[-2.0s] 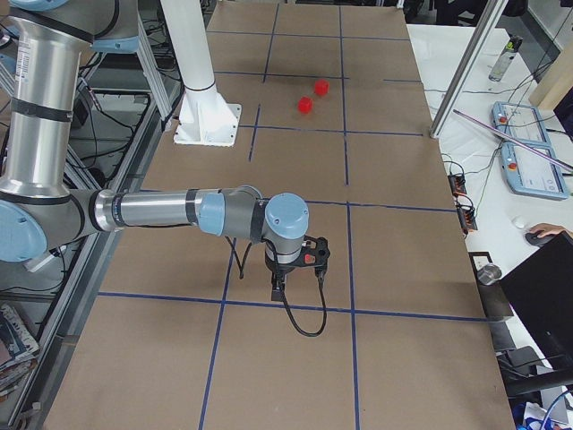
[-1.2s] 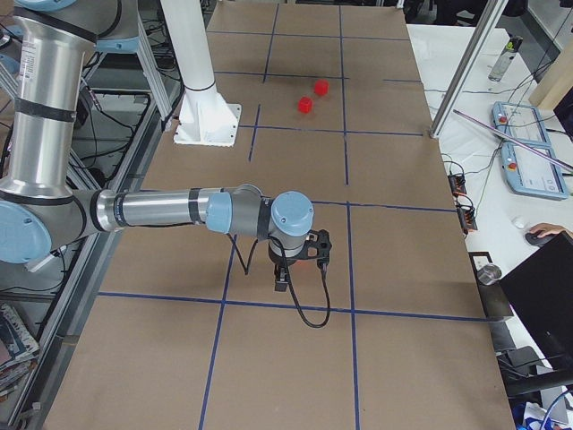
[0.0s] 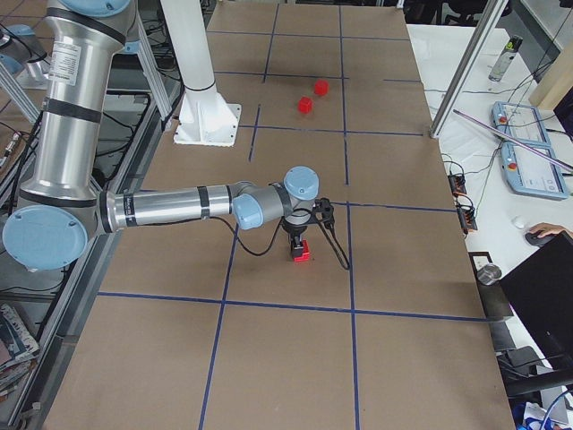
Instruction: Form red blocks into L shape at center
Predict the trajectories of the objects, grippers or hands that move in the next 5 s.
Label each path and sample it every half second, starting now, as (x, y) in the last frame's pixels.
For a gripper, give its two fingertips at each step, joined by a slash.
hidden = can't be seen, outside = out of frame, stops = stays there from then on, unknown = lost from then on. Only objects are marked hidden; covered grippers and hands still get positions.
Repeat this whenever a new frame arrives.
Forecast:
red cube: (301, 251) (301, 251) (301, 249) (301, 248) (302, 246) (310, 202) (301, 151) (302, 127) (305, 122) (304, 124) (299, 123)
robot's right gripper: (289, 228)/(294, 253) (294, 233)/(300, 256) (294, 235)/(301, 258) (293, 238)/(299, 259) (300, 236)/(305, 252) (307, 195)/(313, 206) (298, 141)/(301, 152) (302, 116)/(302, 125) (307, 116)/(305, 124) (305, 118)/(304, 126) (301, 117)/(300, 125)

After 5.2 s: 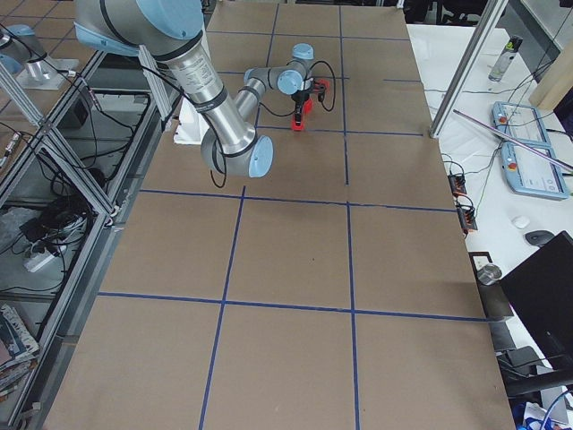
robot's left gripper: outside outside outside outside outside (314, 16)/(311, 19) (313, 54)/(307, 57) (311, 79)/(302, 85) (314, 87)/(305, 95) (311, 93)/(302, 102) (309, 97)/(300, 106)
robot's right gripper: (299, 118)/(298, 125) (297, 119)/(296, 126) (296, 120)/(295, 127) (296, 116)/(294, 128) (304, 103)/(302, 118) (310, 106)/(307, 123) (309, 111)/(305, 129) (308, 114)/(304, 132) (306, 121)/(301, 139) stops

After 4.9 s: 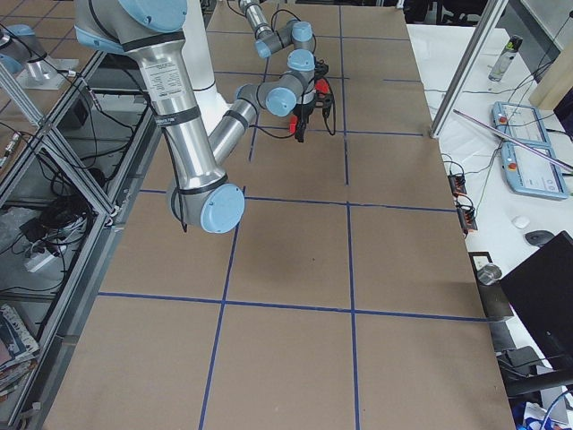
red cube: hidden hidden hidden (316, 100) (312, 115) (309, 119) (307, 123) stops
robot's left gripper: (310, 96)/(301, 105) (307, 100)/(299, 109) (309, 100)/(304, 106) (317, 98)/(314, 105) (314, 111)/(312, 119) (310, 117)/(309, 125) (305, 120)/(304, 128) (304, 121)/(303, 128) (304, 121)/(303, 128) (304, 120)/(302, 129) (314, 108)/(312, 119)
robot's right gripper: (305, 124)/(301, 141) (305, 124)/(301, 142) (305, 123)/(301, 141) (306, 123)/(301, 141) (304, 126)/(299, 143) (301, 135)/(295, 152) stops

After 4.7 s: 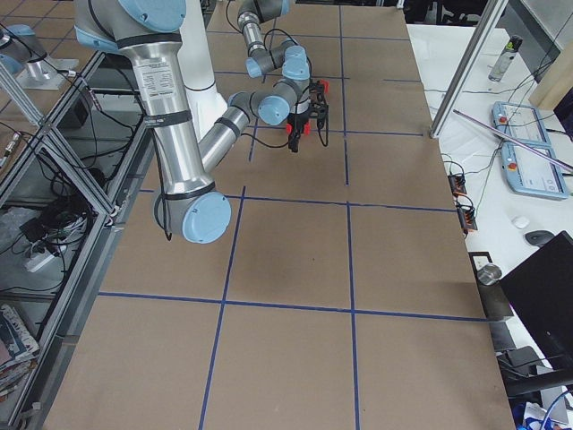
red cube: (321, 88) (321, 88) (321, 88) (321, 88) (321, 88) (321, 88) (321, 88) (319, 87) (312, 86) (307, 88) (305, 100)
robot's left gripper: (305, 118)/(303, 129) (321, 97)/(319, 107) (330, 77)/(325, 87) (329, 75)/(323, 84) (328, 77)/(322, 86) (325, 80)/(320, 90) (322, 85)/(318, 92) (321, 84)/(319, 90) (313, 84)/(318, 89) (302, 92)/(311, 95) (298, 101)/(309, 102)

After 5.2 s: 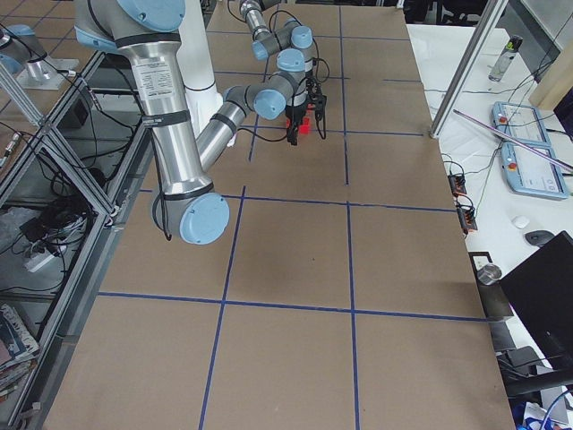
red cube: (304, 104) (306, 109) (307, 115) (306, 117) (305, 118) (305, 118) (305, 118) (305, 118) hidden hidden hidden
robot's left gripper: (299, 104)/(310, 104) (301, 111)/(312, 110) (300, 114)/(312, 113) (300, 116)/(311, 115) (299, 117)/(310, 116) (296, 116)/(312, 114) (296, 109)/(316, 107) (300, 84)/(319, 85) (305, 63)/(318, 68) (317, 38)/(323, 47) (325, 9)/(325, 19)
robot's right gripper: (300, 126)/(294, 144) (300, 125)/(294, 143) (300, 125)/(294, 143) (300, 125)/(294, 143) (300, 125)/(294, 144) (300, 125)/(294, 143) (301, 125)/(295, 143) (311, 132)/(305, 150) (325, 149)/(321, 169) (331, 168)/(330, 189) (335, 190)/(336, 213)

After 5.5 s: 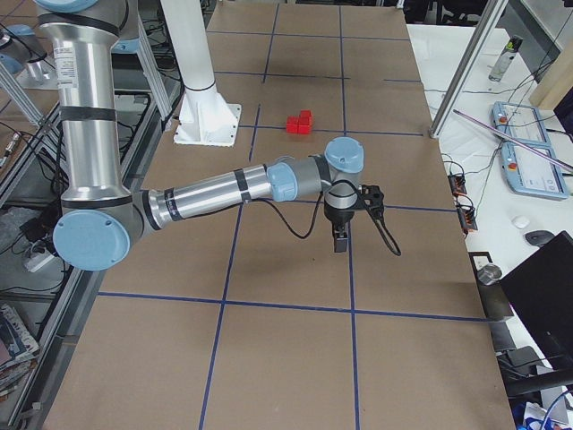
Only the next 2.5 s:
robot's right gripper: (334, 223)/(338, 250) (306, 253)/(310, 282) stops

